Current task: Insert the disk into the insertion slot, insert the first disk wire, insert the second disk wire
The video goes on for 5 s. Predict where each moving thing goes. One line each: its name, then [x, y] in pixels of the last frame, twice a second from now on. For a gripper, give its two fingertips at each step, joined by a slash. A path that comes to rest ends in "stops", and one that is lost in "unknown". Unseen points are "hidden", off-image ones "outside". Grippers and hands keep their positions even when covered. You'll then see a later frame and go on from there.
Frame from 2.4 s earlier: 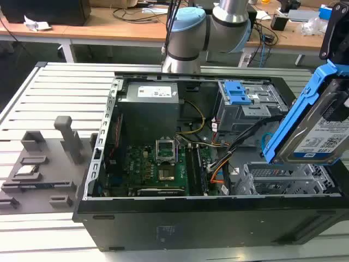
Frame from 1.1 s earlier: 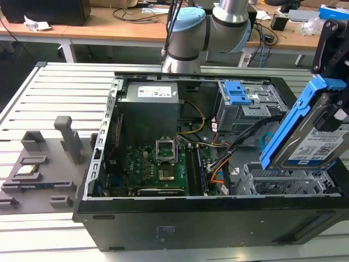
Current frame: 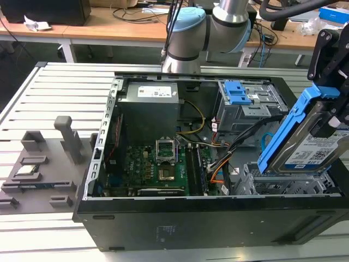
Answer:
hard drive in blue caddy: [312, 133] [310, 135] [307, 138] [304, 140] [301, 141] [299, 142] [297, 144] [294, 147] [292, 150] [287, 157] [280, 167]
black two-finger gripper: [320, 134]/[314, 124] [317, 137]/[311, 127] [314, 140]/[309, 130] [311, 142]/[306, 132] [307, 143]/[303, 133] [304, 143]/[300, 134] [301, 144]/[297, 135] [299, 147]/[295, 138] [296, 149]/[293, 141] [294, 154]/[290, 146] [291, 159]/[287, 151]

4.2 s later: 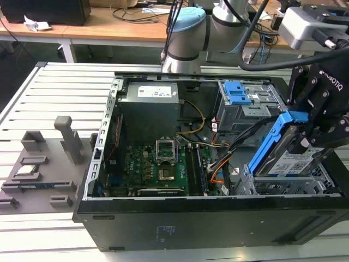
hard drive in blue caddy: [291, 151] [284, 161] [277, 171] [270, 180] [266, 186] stops
black two-finger gripper: [296, 151]/[292, 142] [293, 156]/[289, 148] [289, 161]/[286, 153] [286, 167]/[284, 158] [283, 165]/[277, 150] [282, 163]/[276, 147] [282, 163]/[276, 147] [282, 161]/[276, 147] [283, 156]/[276, 146] [284, 152]/[276, 145] [285, 147]/[276, 145]

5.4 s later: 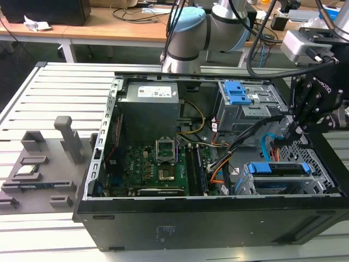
black two-finger gripper: [285, 143]/[276, 144] [287, 144]/[277, 144] [289, 146]/[278, 144] [290, 147]/[279, 144] [292, 148]/[279, 144] [292, 149]/[280, 144] [291, 149]/[280, 144] [290, 148]/[279, 144] [289, 148]/[279, 144] [289, 149]/[281, 146] [291, 153]/[284, 150]

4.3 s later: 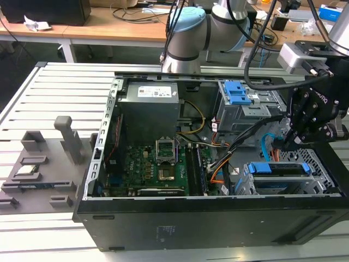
red and orange power cable with black plug: [277, 151] [279, 152] [280, 153] [281, 154] stops
black two-finger gripper: [288, 148]/[279, 144] [290, 151]/[283, 148] [292, 155]/[286, 152] [294, 158]/[289, 156] [294, 160]/[289, 158] [294, 162]/[289, 159] stops

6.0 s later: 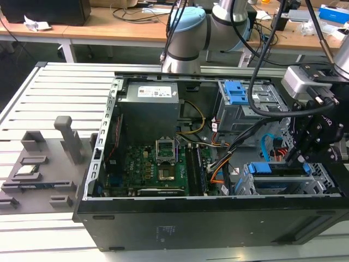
black two-finger gripper: [293, 166]/[287, 163] [296, 161]/[291, 158] [299, 156]/[294, 153] [303, 151]/[297, 148] [306, 146]/[300, 144] [305, 146]/[299, 140] [305, 146]/[297, 136] [297, 145]/[289, 134] [286, 143]/[279, 133] [280, 146]/[274, 138] [276, 147]/[274, 142]

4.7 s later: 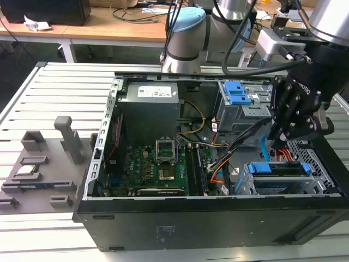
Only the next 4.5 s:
blue SATA data cable: [268, 144] [267, 144] [268, 144] [268, 146] [269, 149] [269, 150] stops
black two-finger gripper: [277, 147]/[272, 139] [277, 147]/[274, 143] [277, 148]/[274, 144] [278, 153]/[275, 149] [278, 158]/[275, 154] [278, 160]/[275, 156] [279, 163]/[276, 159] [281, 165]/[277, 161] stops

